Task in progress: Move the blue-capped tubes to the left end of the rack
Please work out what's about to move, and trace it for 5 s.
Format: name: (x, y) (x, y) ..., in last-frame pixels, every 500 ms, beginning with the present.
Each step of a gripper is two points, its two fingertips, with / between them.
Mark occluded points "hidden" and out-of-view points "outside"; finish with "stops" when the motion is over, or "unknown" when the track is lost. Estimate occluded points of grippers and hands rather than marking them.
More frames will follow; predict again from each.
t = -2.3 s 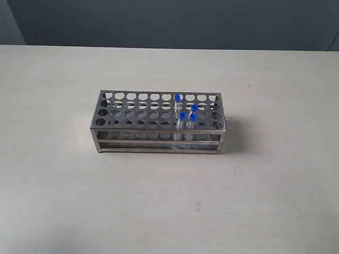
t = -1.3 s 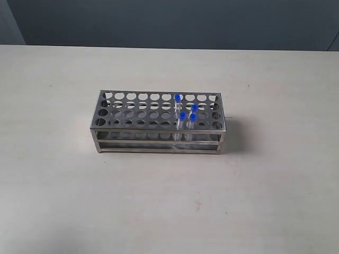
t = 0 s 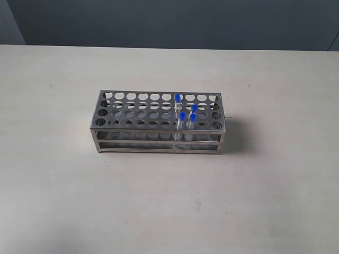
blue-capped clear tube: (193, 122) (193, 122) (193, 122) hidden (193, 122) (194, 118) (190, 74) (135, 56) (104, 68) (107, 81) (110, 95)
robot's right gripper: outside (216, 104)/(227, 94) (201, 114)/(211, 104) (188, 113)/(198, 103) (185, 118)/(195, 108) (187, 115)/(192, 111) (190, 72)/(195, 67) (123, 32)/(128, 26) (91, 57)/(97, 53) (99, 66)/(104, 62) (102, 84)/(107, 79)

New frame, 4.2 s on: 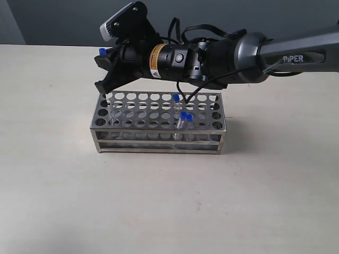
blue-capped clear tube: (106, 72) (108, 87) (111, 101) stops
blue-capped clear tube: (177, 114) (177, 114) (177, 114) (177, 114) (177, 114) (177, 114) (177, 114) (177, 114) (178, 111) (177, 97) (172, 75)
robot's right gripper: (98, 62)/(103, 58) (98, 70)/(104, 66) (104, 93)/(109, 89) (116, 78)/(131, 67) (169, 51)/(188, 41) (167, 100)/(183, 89) (165, 96)/(181, 85) (167, 104)/(181, 93) (169, 101)/(174, 98) (172, 83)/(177, 79) (166, 63)/(171, 59)

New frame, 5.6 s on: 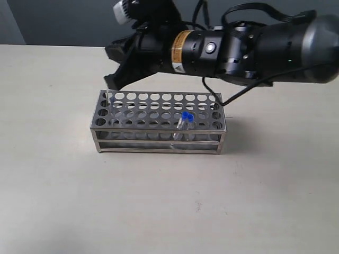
blue-capped clear tube: (119, 68) (108, 82) (104, 95) (106, 107) (108, 114) stops
robot's right gripper: (108, 52)/(114, 47) (89, 61)/(94, 57) (91, 83)/(96, 78) (90, 95)/(100, 86) (101, 39)/(117, 27) (184, 93)/(200, 83) (189, 128)/(203, 120) (179, 130)/(192, 122) (183, 129)/(196, 120) (185, 122)/(196, 114) (186, 119)/(192, 115)

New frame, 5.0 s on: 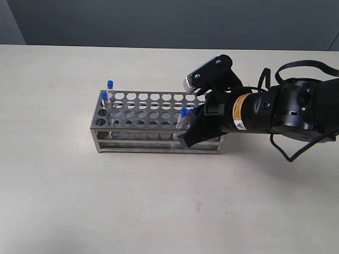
blue-capped clear tube: (190, 130) (192, 119) (187, 91) (149, 76) (106, 104) (105, 107) (105, 113) (106, 117) stops
robot's right gripper: (186, 119)/(192, 115) (189, 111)/(195, 107) (196, 79)/(202, 74) (139, 65)/(146, 59) (90, 87)/(97, 81) (96, 97)/(102, 91) (95, 103)/(107, 92) (121, 59)/(136, 48) (169, 101)/(188, 89) (172, 121)/(191, 110) (173, 118)/(187, 110)

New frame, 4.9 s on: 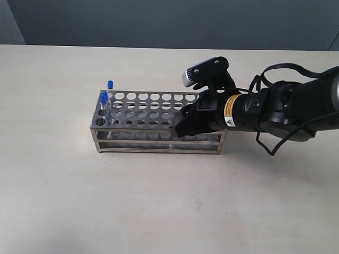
blue-capped clear tube: (179, 129) (180, 98) (111, 87) (101, 104) (101, 115) (101, 120) hidden (101, 129) stops
robot's right gripper: (173, 118)/(189, 110) (175, 87)/(181, 84) (103, 75)/(110, 70) (87, 92)/(93, 86) (89, 108)/(95, 103) (86, 114)/(91, 109) (80, 115)/(94, 102) outside (309, 61)/(309, 61) outside outside

